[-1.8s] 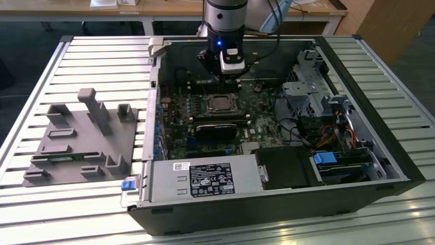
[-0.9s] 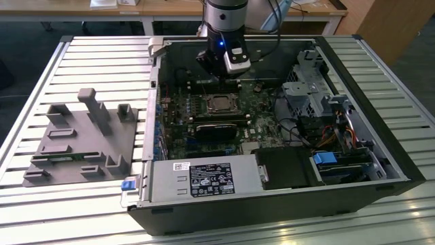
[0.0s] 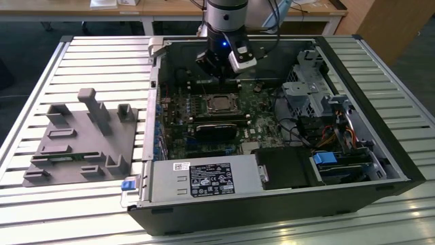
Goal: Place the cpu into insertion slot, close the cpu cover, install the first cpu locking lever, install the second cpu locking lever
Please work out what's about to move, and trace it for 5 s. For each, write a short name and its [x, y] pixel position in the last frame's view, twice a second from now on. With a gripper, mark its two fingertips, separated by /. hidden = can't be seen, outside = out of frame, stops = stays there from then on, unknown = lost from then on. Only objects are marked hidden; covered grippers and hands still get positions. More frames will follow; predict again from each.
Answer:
gripper: [225, 99]/[224, 99] [225, 99]/[224, 99] [224, 99]/[224, 99] [224, 99]/[223, 99] [221, 99]/[220, 100] [218, 100]/[217, 100] [215, 100]/[215, 100] [212, 100]/[211, 100] [207, 100]/[206, 101] [204, 100]/[204, 100] [201, 100]/[201, 100]

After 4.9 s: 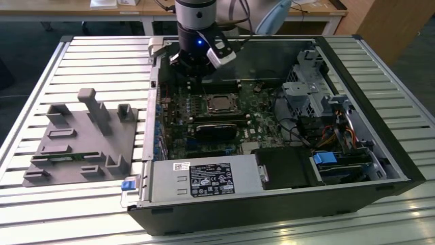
metal cpu locking lever: [204, 89] [204, 89] [204, 89] [204, 89] [204, 89] [206, 88] [208, 88] [210, 88] [212, 89] stops
gripper: [202, 100]/[201, 100] [200, 100]/[199, 100] [199, 98]/[198, 98] [199, 96]/[198, 96] [202, 95]/[201, 95] [204, 95]/[203, 95] [208, 95]/[207, 95] [215, 94]/[215, 94] [219, 94]/[219, 94] stops

